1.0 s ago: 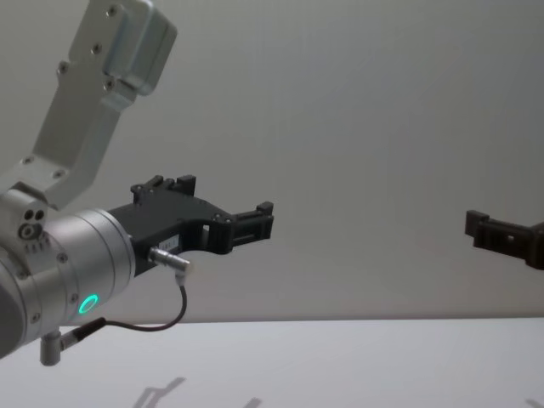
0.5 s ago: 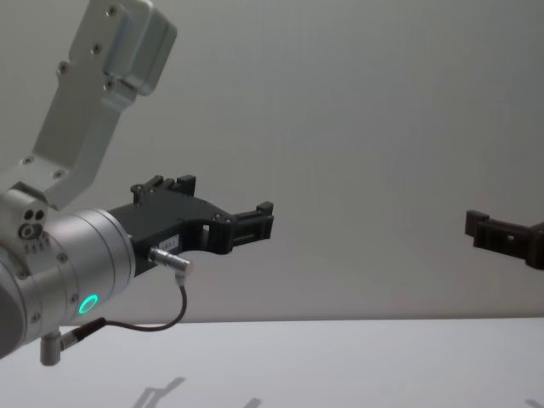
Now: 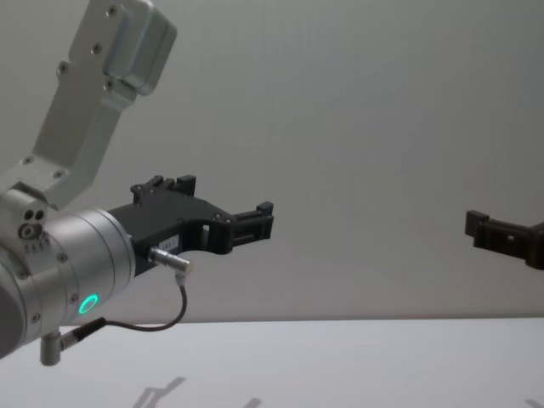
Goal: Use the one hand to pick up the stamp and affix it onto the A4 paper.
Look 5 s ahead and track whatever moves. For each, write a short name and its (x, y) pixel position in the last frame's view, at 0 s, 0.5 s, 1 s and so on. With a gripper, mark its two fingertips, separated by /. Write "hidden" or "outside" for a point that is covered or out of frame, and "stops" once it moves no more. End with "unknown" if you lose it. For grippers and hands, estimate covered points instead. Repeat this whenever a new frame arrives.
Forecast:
wooden stamp: hidden hidden hidden hidden hidden hidden hidden hidden hidden (509, 348) (463, 336)
right gripper: (472, 222)/(542, 202) (479, 254)/(542, 234) (509, 324)/(542, 303) (540, 368)/(542, 347) outside outside outside outside outside outside (474, 333)/(497, 321)

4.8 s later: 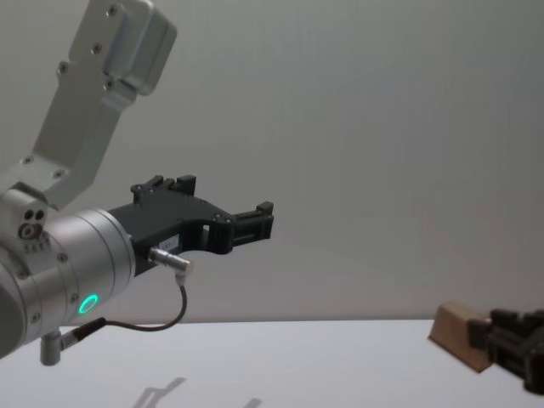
wooden stamp: (463, 336) hidden hidden (412, 384) (469, 298) hidden hidden hidden hidden hidden hidden
white A4 paper with printed grid: hidden hidden (209, 405) (234, 402) (231, 404) stops
right gripper: (474, 333)/(497, 321) outside outside (415, 395)/(440, 382) (472, 303)/(497, 293) outside outside outside outside outside outside

